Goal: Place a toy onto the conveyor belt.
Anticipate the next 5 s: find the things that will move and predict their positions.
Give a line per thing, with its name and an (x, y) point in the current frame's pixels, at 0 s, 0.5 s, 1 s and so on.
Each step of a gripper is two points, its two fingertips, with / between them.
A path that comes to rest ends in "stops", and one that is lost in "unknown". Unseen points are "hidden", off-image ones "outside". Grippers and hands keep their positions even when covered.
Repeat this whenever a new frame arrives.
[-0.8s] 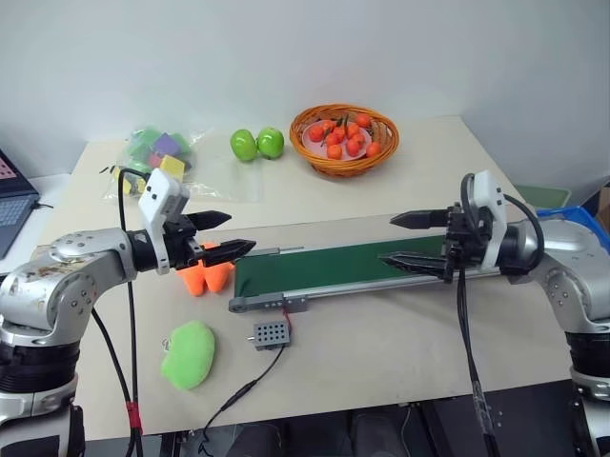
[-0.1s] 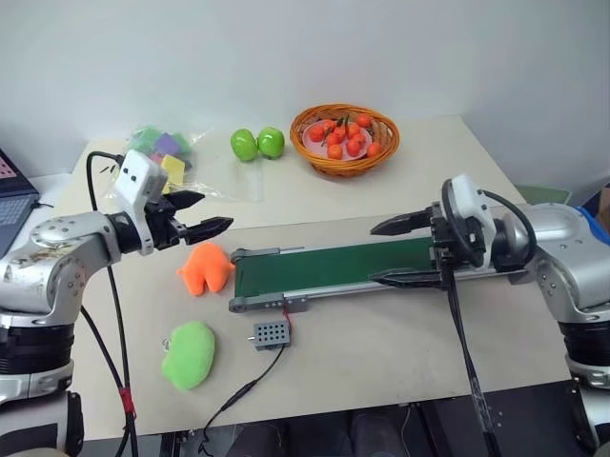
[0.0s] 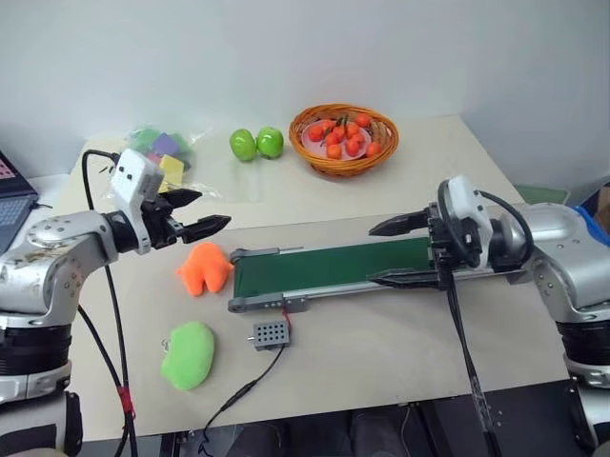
green plush toy: (189, 355) (183, 359) (182, 358) (187, 354) (196, 346) (203, 339) (203, 338) (203, 338) (205, 337) (211, 336) (215, 338)
left gripper: (202, 193)/(232, 218) (165, 302)/(177, 304) (142, 362)/(149, 352) (147, 373)/(152, 359) (166, 369)/(171, 360) (181, 364)/(185, 359) (182, 358)/(186, 353) (164, 371)/(170, 357) (172, 362)/(176, 346) (198, 352)/(203, 333) (214, 350)/(220, 335)
right gripper: (368, 233)/(366, 278) (361, 232)/(362, 276) (358, 233)/(359, 276) (358, 233)/(359, 276) (364, 229)/(365, 273) (369, 226)/(370, 270) (370, 226)/(369, 269) (369, 228)/(370, 271) (377, 228)/(377, 271) (386, 228)/(385, 271) (388, 227)/(387, 271)

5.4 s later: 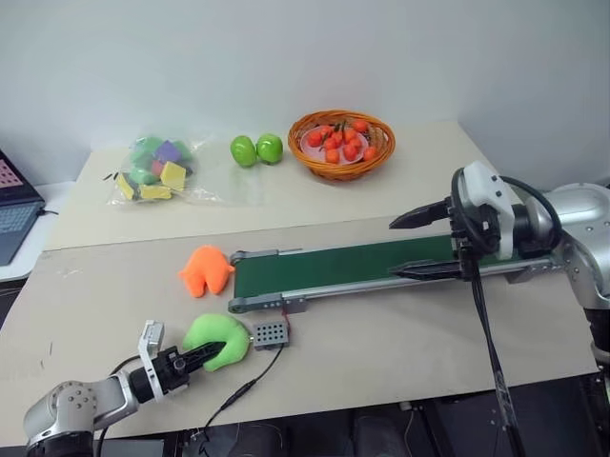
green plush toy: (216, 341) (149, 283) (155, 217) (232, 236) (258, 252) (278, 259) (318, 256) (369, 248) (418, 239) (468, 232) (497, 229)
left gripper: (221, 348)/(226, 343) (154, 291)/(160, 288) (153, 220)/(158, 223) (223, 225)/(223, 236) (251, 240)/(248, 251) (255, 240)/(253, 260) (248, 238)/(250, 273) (244, 237)/(253, 278) (253, 222)/(267, 259) (257, 211)/(272, 247) (257, 207)/(274, 242)
right gripper: (389, 227)/(387, 270) (382, 227)/(381, 271) (379, 228)/(376, 271) (380, 230)/(376, 272) (384, 229)/(380, 270) (387, 228)/(383, 270) (395, 225)/(388, 266) (416, 218)/(406, 256) (439, 213)/(424, 250) (445, 209)/(426, 247) (445, 208)/(426, 245)

